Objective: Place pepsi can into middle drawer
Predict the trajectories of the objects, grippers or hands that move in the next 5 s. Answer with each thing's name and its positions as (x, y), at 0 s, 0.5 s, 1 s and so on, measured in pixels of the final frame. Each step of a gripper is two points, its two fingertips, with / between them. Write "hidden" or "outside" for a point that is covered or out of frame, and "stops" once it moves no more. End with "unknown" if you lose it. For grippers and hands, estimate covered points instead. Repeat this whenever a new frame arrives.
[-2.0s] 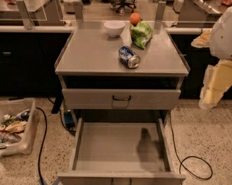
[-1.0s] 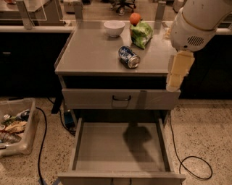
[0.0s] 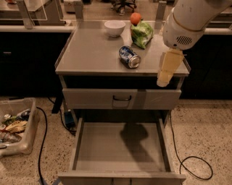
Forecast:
blue pepsi can: (129, 57) (129, 57) (129, 57) (129, 57) (129, 57) (130, 57) (130, 57) (130, 59) (133, 60) (135, 61) (137, 62)
robot gripper with yellow fingers: (162, 84)/(160, 34) (151, 75)/(151, 33) (139, 66)/(142, 32) (132, 61)/(136, 32) (131, 61)/(134, 34) (123, 66)/(128, 41) (116, 73)/(121, 49) (114, 76)/(119, 53) (116, 75)/(120, 57) (118, 74)/(121, 61) (117, 74)/(122, 57)

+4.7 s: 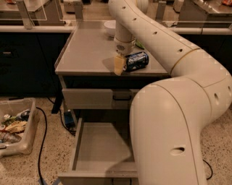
robot gripper with yellow fingers: (118, 74)/(121, 62) (117, 75)/(122, 54) (118, 74)/(124, 50) (119, 74)/(125, 49) (121, 75)/(127, 50) (124, 76)/(130, 51) (126, 78)/(132, 52) (127, 78)/(133, 54) (128, 76)/(133, 59) (129, 74)/(133, 60) (128, 67)/(132, 53)

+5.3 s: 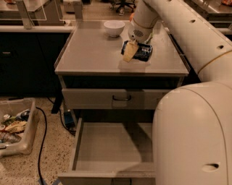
blue pepsi can: (137, 51) (136, 52) (134, 56) (132, 62) (130, 67) (131, 71) (132, 86) (129, 119) (131, 136) (129, 138) (120, 144)
robot gripper with yellow fingers: (126, 60)/(131, 47) (125, 62)/(130, 48) (123, 67)/(128, 52) (121, 73)/(126, 57) (118, 79)/(123, 63) (119, 83)/(124, 67) (120, 100)/(125, 83) (118, 132)/(121, 116) (121, 149)/(124, 133) (118, 151)/(121, 135) (109, 157)/(113, 142)

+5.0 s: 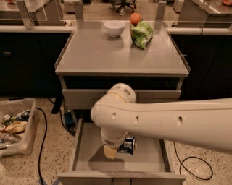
blue pepsi can: (120, 144) (110, 148) (107, 150) (112, 143) (116, 133) (115, 133) (115, 138) (121, 142) (123, 142) (126, 143) (129, 145)
robot gripper with yellow fingers: (109, 157)/(113, 142) (100, 160)/(104, 145) (97, 160)/(100, 146) (101, 151)/(107, 139) (106, 136)/(113, 127) (105, 137)/(112, 127) (105, 142)/(112, 133) (111, 146)/(118, 136) (113, 145)/(120, 135) (117, 146)/(124, 137) (120, 147)/(128, 138)

